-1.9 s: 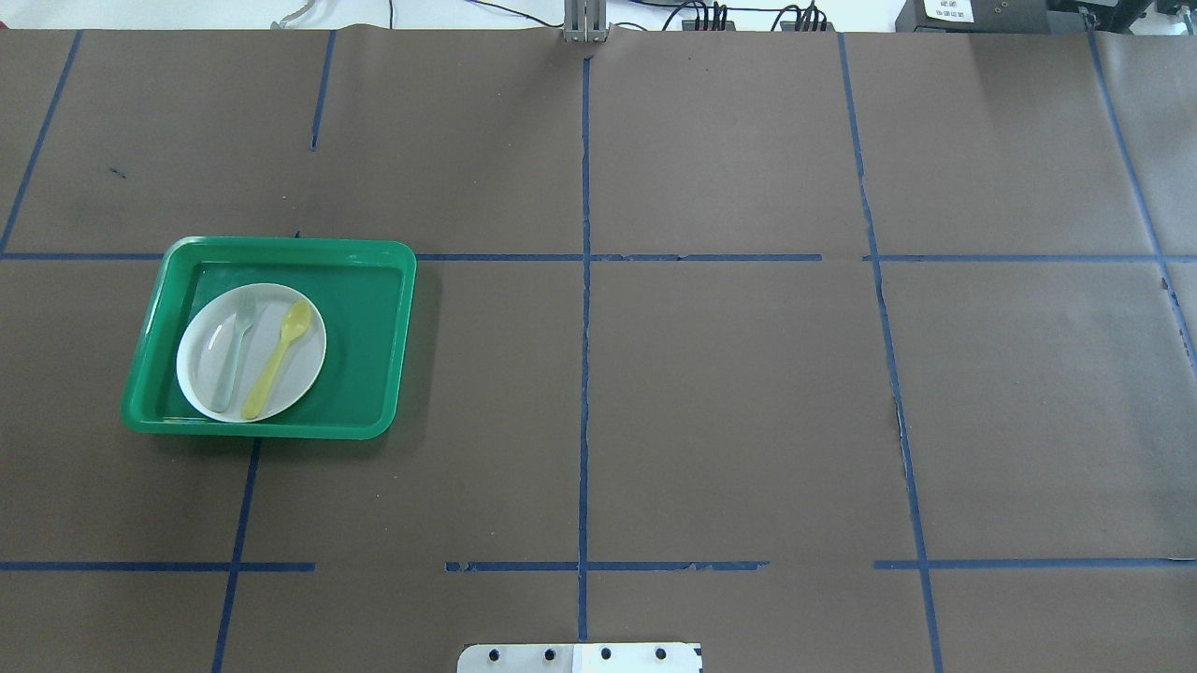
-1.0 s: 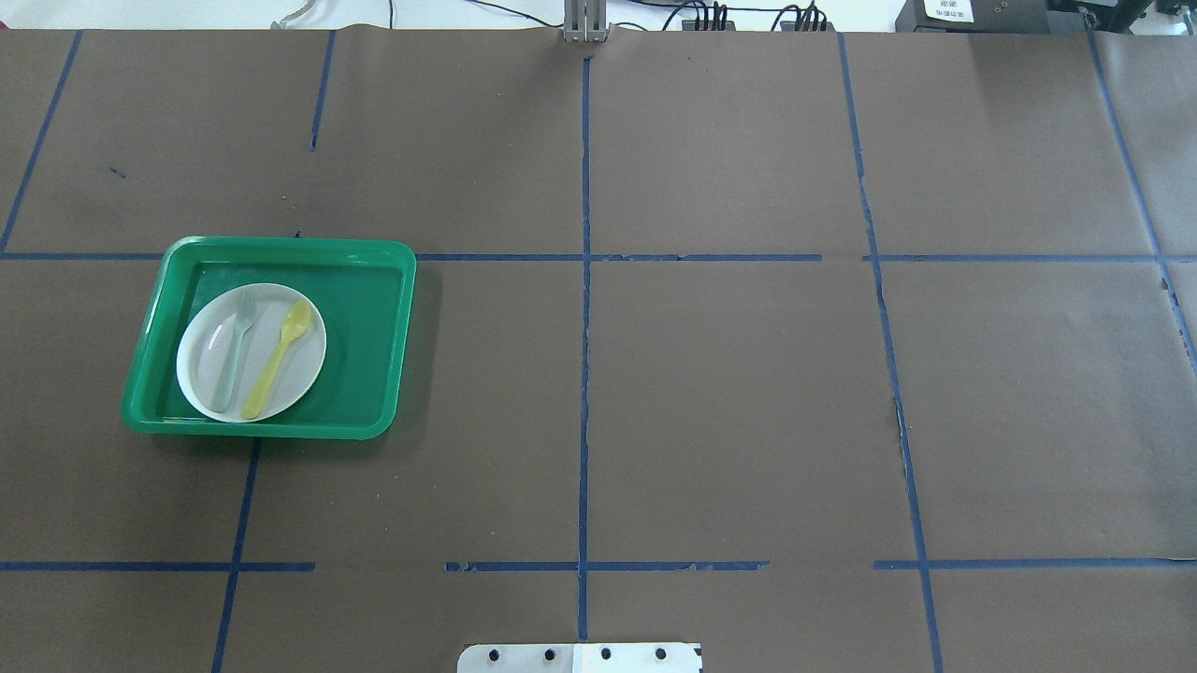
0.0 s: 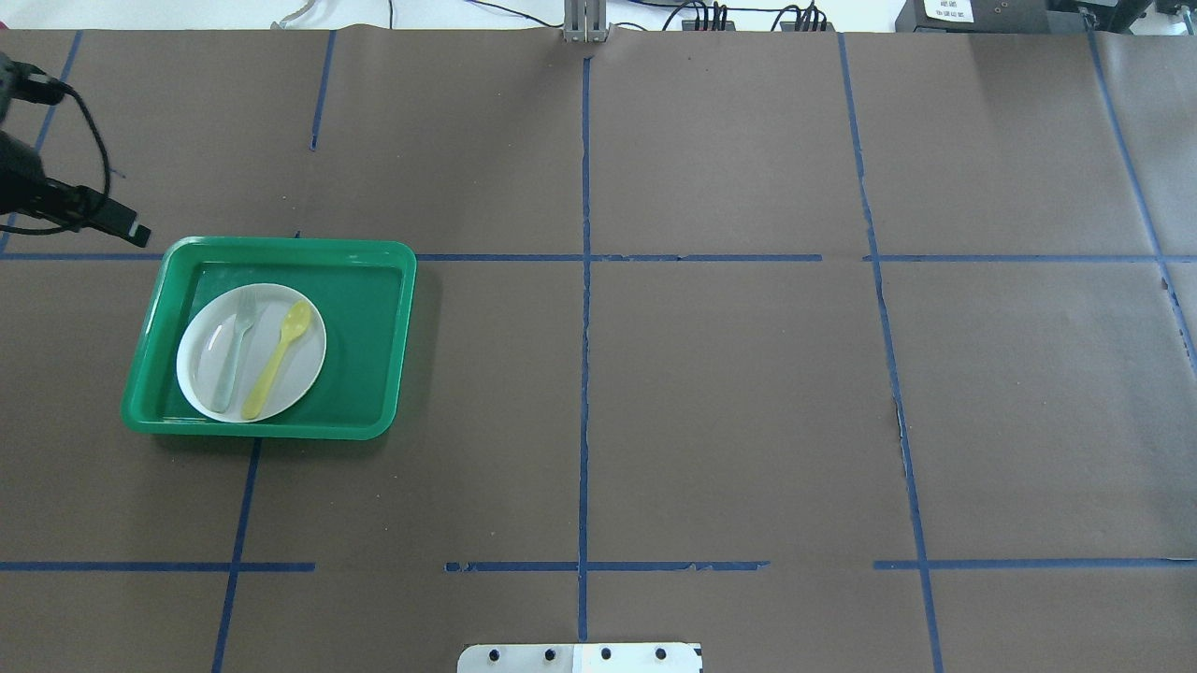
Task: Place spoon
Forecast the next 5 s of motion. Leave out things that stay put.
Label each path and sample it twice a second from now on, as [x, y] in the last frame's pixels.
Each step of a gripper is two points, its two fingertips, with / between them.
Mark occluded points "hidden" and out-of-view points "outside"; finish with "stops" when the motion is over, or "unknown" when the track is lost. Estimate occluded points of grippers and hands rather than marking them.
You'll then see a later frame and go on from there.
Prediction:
yellow plastic spoon: [279, 357] [279, 357] [279, 357] [279, 357] [279, 357] [279, 357] [279, 357] [278, 357] [283, 354] [303, 345] [340, 337]
robot's left gripper: [69, 218]/[131, 234] [202, 262]/[262, 281] [232, 298]/[281, 316] [240, 321]/[286, 339] [250, 333]/[294, 349] [257, 342]/[297, 357] [260, 346]/[295, 359] [265, 352]/[290, 361] [273, 353]/[283, 357] [301, 344]/[312, 346] [340, 338]/[351, 337]

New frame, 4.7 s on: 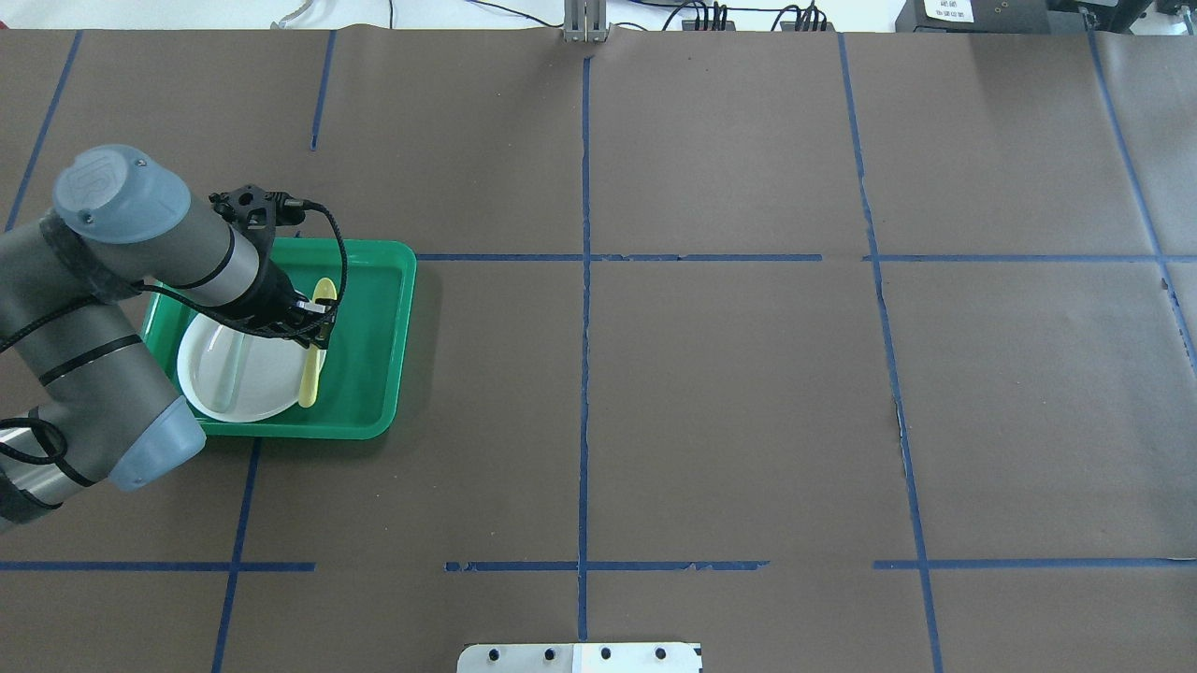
yellow plastic spoon: [316, 340] [348, 336] [352, 337] [360, 338] stops
robot's left gripper: [319, 339]/[331, 339] [342, 338]/[354, 337] [351, 338]/[362, 337] [356, 338]/[368, 338] [331, 307]/[371, 307] [215, 200]/[266, 199] outside outside outside outside outside

